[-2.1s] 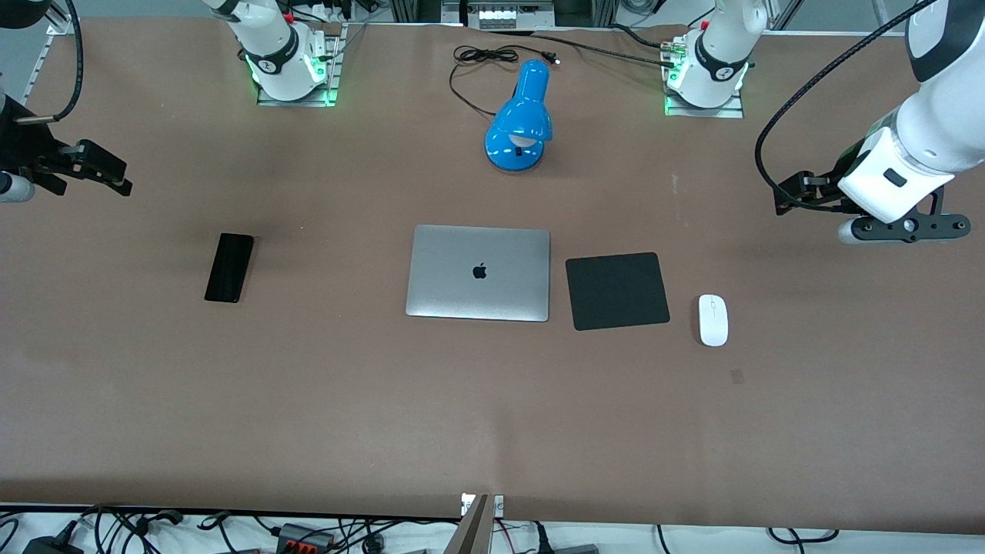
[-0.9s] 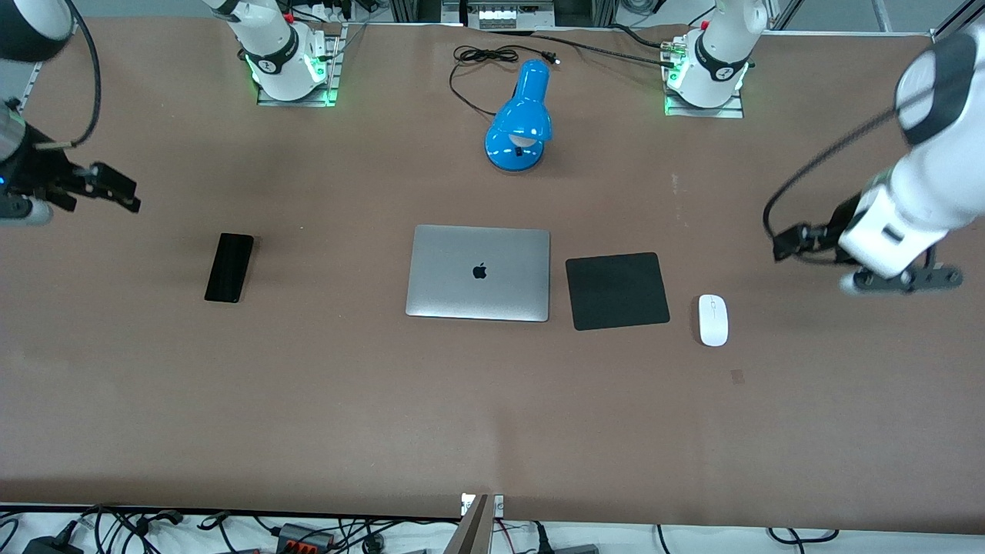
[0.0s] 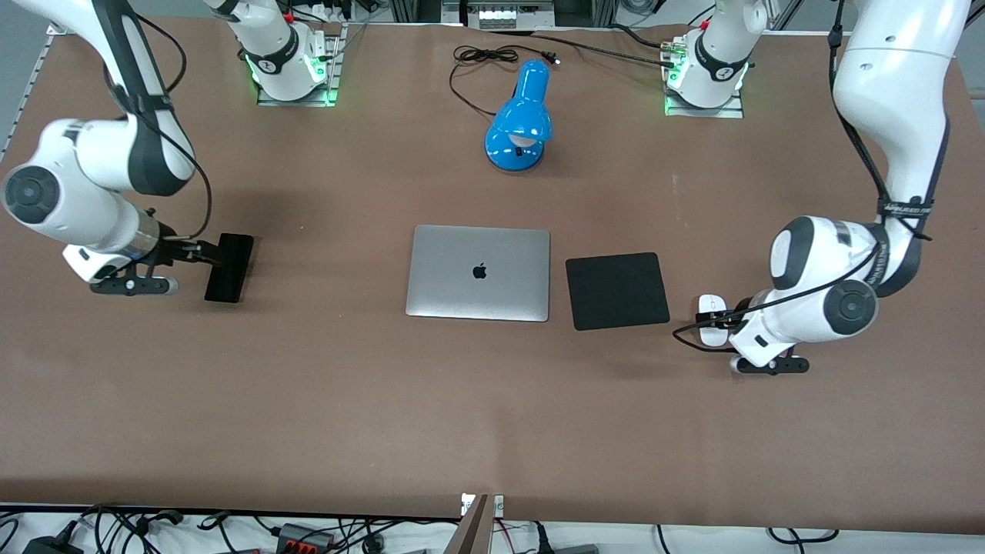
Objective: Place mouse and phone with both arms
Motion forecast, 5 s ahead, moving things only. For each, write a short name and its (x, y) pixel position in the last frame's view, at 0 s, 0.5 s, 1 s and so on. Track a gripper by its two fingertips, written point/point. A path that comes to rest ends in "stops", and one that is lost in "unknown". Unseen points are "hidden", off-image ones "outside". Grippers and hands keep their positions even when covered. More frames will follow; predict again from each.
black phone: (229, 268) (229, 268) (229, 268) (230, 268) (233, 269) (251, 274) (275, 276) (326, 273) (373, 271) stops
white computer mouse: (713, 320) (713, 320) (713, 320) (713, 320) (713, 320) (713, 320) (711, 319) (702, 317) (691, 313) (660, 304) (639, 301)
robot's left gripper: (701, 322)/(743, 321) (691, 321)/(731, 324) (695, 321)/(735, 325) (694, 320)/(734, 325) (689, 321)/(728, 326) (692, 322)/(728, 328) (698, 324)/(724, 329) (695, 324)/(722, 329) (675, 318)/(702, 321) (642, 309)/(669, 311) (624, 305)/(650, 308)
robot's right gripper: (173, 261)/(217, 261) (197, 263)/(235, 269) (214, 263)/(248, 271) (217, 264)/(251, 272) (221, 265)/(249, 272) (225, 266)/(254, 271) (265, 275)/(298, 276) (335, 271)/(368, 274) (356, 267)/(387, 273) (364, 265)/(395, 271) (363, 265)/(396, 271)

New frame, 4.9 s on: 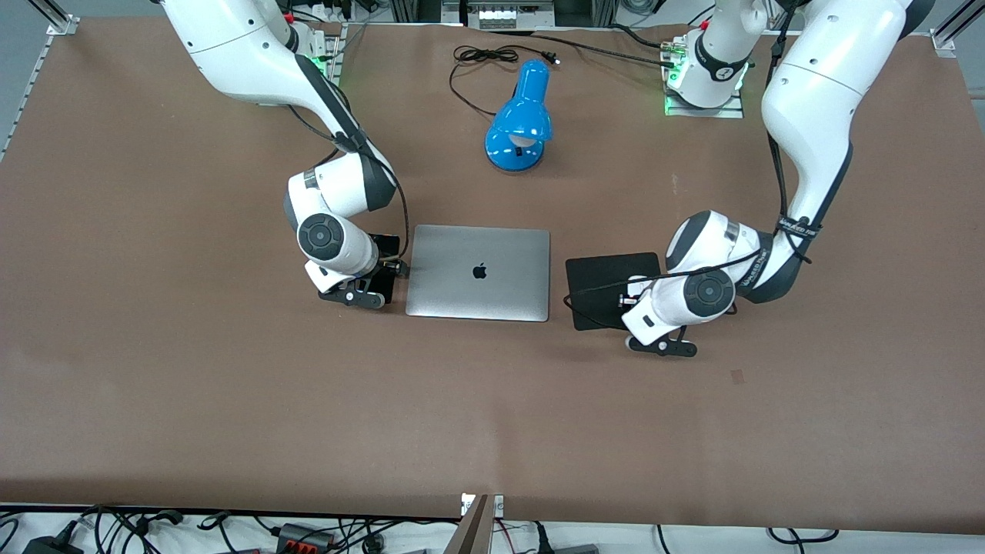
robot's left gripper: (626, 306)/(652, 309) (612, 304)/(638, 307) (607, 302)/(634, 305) (605, 301)/(643, 305) (678, 302)/(727, 301) (793, 258)/(848, 248) (760, 230)/(816, 223) (778, 237)/(836, 229) (768, 217)/(825, 209) stops
robot's right gripper: (364, 265)/(396, 270) (343, 266)/(383, 273) (271, 263)/(321, 268) (190, 273)/(245, 276) (115, 278)/(172, 281) (56, 271)/(114, 274) (47, 257)/(109, 260) (63, 238)/(123, 239) (72, 213)/(131, 213) stops

